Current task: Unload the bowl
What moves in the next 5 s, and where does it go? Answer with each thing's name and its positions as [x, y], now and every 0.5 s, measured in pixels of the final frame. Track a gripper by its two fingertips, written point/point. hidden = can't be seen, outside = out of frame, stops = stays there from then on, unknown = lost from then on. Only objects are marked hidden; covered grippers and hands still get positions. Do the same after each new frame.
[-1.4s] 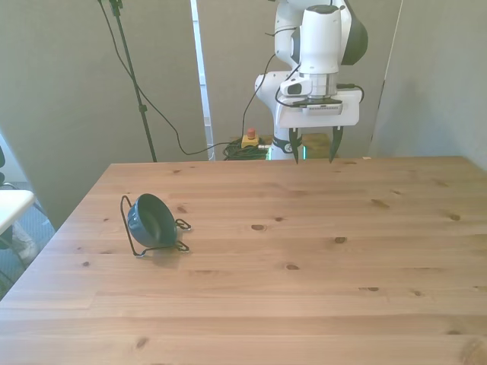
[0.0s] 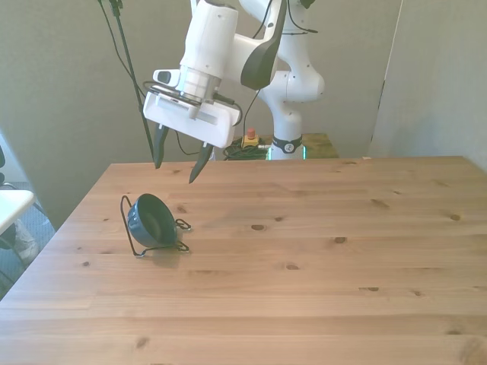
blue bowl: [152, 221] [152, 221] [152, 221] [152, 221] [152, 221] [152, 221] [153, 218] [152, 216] [194, 209] [266, 212] [294, 228]
gripper: [162, 166]/[193, 179] [140, 177]/[168, 194] [135, 185]/[161, 204] [129, 191]/[155, 212] [125, 193]/[150, 214] [134, 198]/[146, 208] [135, 198]/[138, 200] [136, 196]/[136, 197] [173, 187]/[173, 187] [247, 199]/[247, 199] [269, 222]/[269, 222]

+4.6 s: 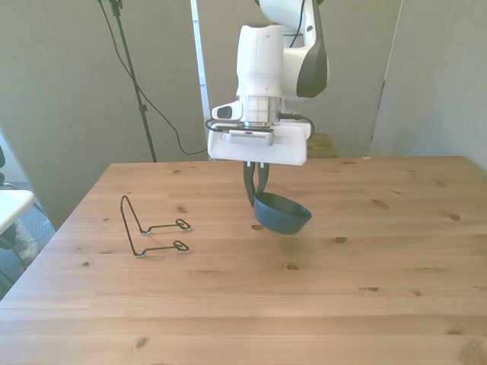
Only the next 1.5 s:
blue bowl: [282, 213] [297, 231] [289, 235] [285, 236]
gripper: [257, 205]/[257, 205] [268, 226]/[268, 226] [262, 232]/[263, 232] [245, 228]/[256, 228]

